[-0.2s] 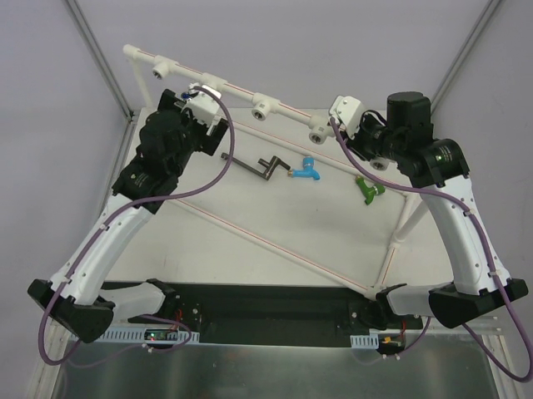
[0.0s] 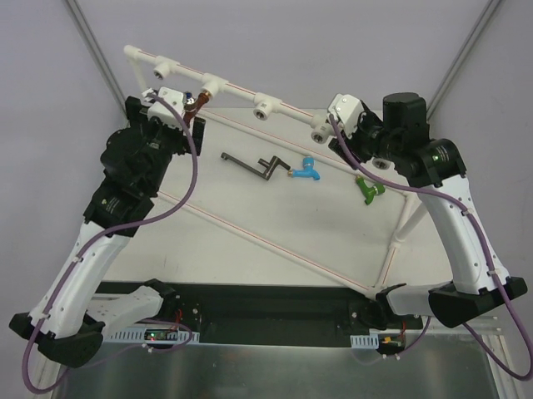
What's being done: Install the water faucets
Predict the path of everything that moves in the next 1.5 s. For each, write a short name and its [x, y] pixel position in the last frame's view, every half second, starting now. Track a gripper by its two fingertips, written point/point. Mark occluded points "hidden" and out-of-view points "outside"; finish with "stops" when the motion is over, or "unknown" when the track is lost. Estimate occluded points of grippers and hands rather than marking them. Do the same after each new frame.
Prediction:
robot's left gripper: [159, 105]/[199, 118] [129, 133]/[173, 138] [97, 168]/[141, 167] [103, 185]/[144, 180]
robot's right gripper: [338, 150]/[352, 128] [342, 129]/[374, 105] [412, 142]/[458, 142] [430, 174]/[474, 184]

